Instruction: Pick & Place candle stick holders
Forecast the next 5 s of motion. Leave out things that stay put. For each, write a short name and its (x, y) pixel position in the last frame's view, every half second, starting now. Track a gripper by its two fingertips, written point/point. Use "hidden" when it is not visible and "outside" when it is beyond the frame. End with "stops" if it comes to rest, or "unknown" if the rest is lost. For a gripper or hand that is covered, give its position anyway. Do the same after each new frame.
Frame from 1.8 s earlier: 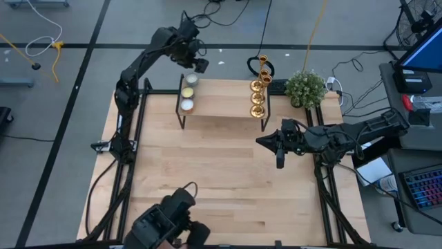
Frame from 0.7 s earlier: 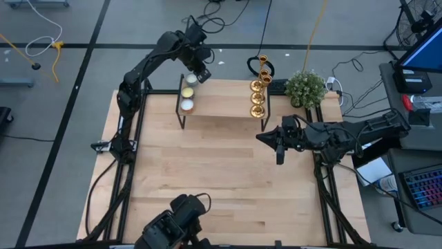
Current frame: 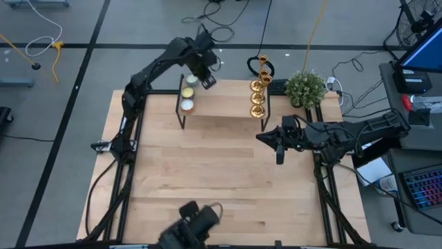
robot's left gripper: (208, 77)/(208, 77) (217, 100)/(217, 100) (245, 105)/(245, 105) (235, 65)/(235, 65) (189, 61)/(189, 62) (173, 66)/(173, 66) (161, 98)/(161, 98) (189, 87)/(189, 87) (197, 70)/(197, 70) (208, 69)/(208, 69) (202, 71)/(202, 71)
robot's right gripper: (256, 136)/(256, 136) (256, 136)/(256, 136) (258, 146)/(258, 146) (263, 144)/(263, 144) (262, 132)/(262, 132) (258, 131)/(258, 131) stops

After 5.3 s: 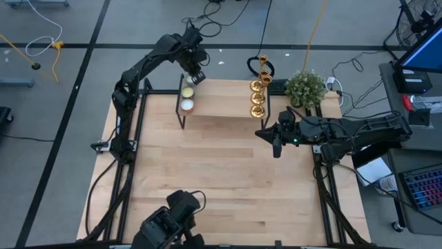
robot's left gripper: (200, 73)/(200, 73) (201, 74)/(201, 74) (200, 76)/(200, 76) (203, 76)/(203, 76) (215, 60)/(215, 60) (201, 59)/(201, 59) (192, 82)/(192, 82) (197, 110)/(197, 110) (208, 131)/(208, 131) (213, 125)/(213, 125) (214, 124)/(214, 124)
robot's right gripper: (256, 133)/(256, 133) (256, 133)/(256, 133) (256, 133)/(256, 133) (256, 133)/(256, 133) (255, 133)/(255, 133) (255, 132)/(255, 132) (255, 132)/(255, 132) (256, 132)/(256, 132) (264, 128)/(264, 128) (281, 129)/(281, 129) (281, 137)/(281, 137)

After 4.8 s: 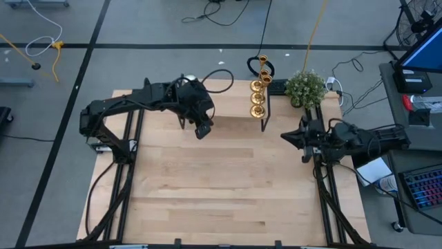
robot's left gripper: (214, 124)/(214, 124) (214, 124)/(214, 124) (214, 125)/(214, 125) (214, 126)/(214, 126) (214, 126)/(214, 126) (214, 126)/(214, 126) (214, 125)/(214, 125) (215, 125)/(215, 125) (204, 116)/(204, 117) (191, 129)/(191, 129) (188, 136)/(188, 136)
robot's right gripper: (282, 135)/(282, 135) (282, 139)/(282, 139) (281, 147)/(281, 147) (277, 148)/(277, 148) (277, 144)/(277, 144) stops

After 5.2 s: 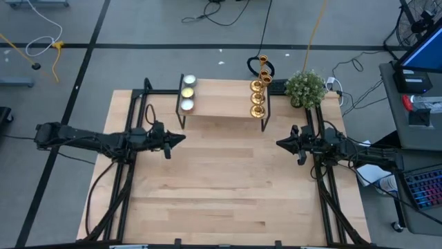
robot's left gripper: (187, 137)/(187, 137) (183, 134)/(183, 134) (175, 134)/(175, 134) (175, 143)/(175, 143) (175, 140)/(175, 141) stops

